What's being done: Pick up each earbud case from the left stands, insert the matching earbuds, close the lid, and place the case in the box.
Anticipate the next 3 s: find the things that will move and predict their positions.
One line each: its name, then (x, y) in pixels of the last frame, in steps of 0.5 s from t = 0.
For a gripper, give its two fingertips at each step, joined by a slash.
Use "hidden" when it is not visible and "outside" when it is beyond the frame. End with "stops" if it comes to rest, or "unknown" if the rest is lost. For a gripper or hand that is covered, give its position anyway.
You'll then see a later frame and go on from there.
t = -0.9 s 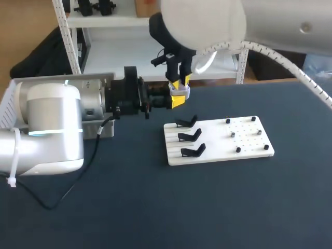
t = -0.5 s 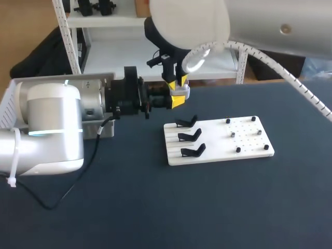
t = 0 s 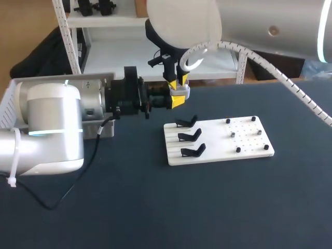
lavender earbud case: (180, 91) (180, 91) (180, 91) (180, 91) (180, 92) (167, 81) (146, 62)
robot's left gripper: (182, 92)/(184, 98) (182, 92)/(184, 98) (182, 92)/(184, 98) (182, 92)/(184, 98) (182, 92)/(184, 98) (182, 92)/(184, 98) (148, 62)/(150, 68)
robot's right gripper: (176, 86)/(181, 84) (176, 89)/(181, 87) (172, 86)/(182, 81) (177, 72)/(187, 68) (179, 80)/(188, 76) (187, 69)/(197, 66) (197, 82)/(224, 79)

